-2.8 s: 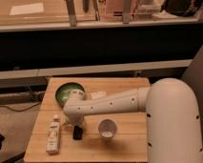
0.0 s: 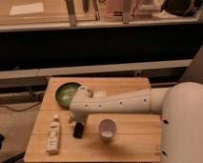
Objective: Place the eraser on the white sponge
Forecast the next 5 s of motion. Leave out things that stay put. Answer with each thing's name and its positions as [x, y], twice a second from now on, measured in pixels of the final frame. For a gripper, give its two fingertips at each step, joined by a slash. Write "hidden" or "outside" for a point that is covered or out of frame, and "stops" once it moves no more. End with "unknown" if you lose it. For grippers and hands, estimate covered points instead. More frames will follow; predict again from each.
black eraser: [79, 129] [81, 129] [82, 129] [82, 129] [82, 129] [81, 127] [80, 124] [79, 120] [79, 115] [80, 108] [82, 102]
robot's right gripper: [88, 125]/[67, 122] [87, 125]/[68, 122] [89, 125]/[67, 122] [89, 125]/[68, 122] [89, 127]/[68, 123] [83, 128]/[73, 126] [79, 125]/[78, 125] [81, 119]/[80, 118] [82, 112]/[80, 111] [82, 106]/[81, 106] [84, 100]/[83, 99]

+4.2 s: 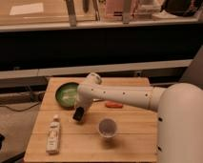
black eraser: [80, 112] [81, 105] [84, 100] [88, 98] [93, 96] [94, 94] [94, 91] stops
robot's right gripper: [82, 110]/[81, 109] [83, 103]/[82, 103] [86, 98]/[85, 98] [90, 97]/[89, 97] [96, 94]/[95, 94] [96, 90]/[95, 89] [97, 90]/[96, 89] [97, 90]/[97, 90] stops

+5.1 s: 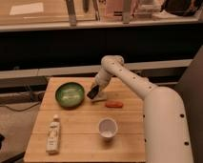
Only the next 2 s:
robot's right gripper: [96, 91]/[96, 91] [98, 93]/[93, 90] [103, 96]/[89, 87] stops

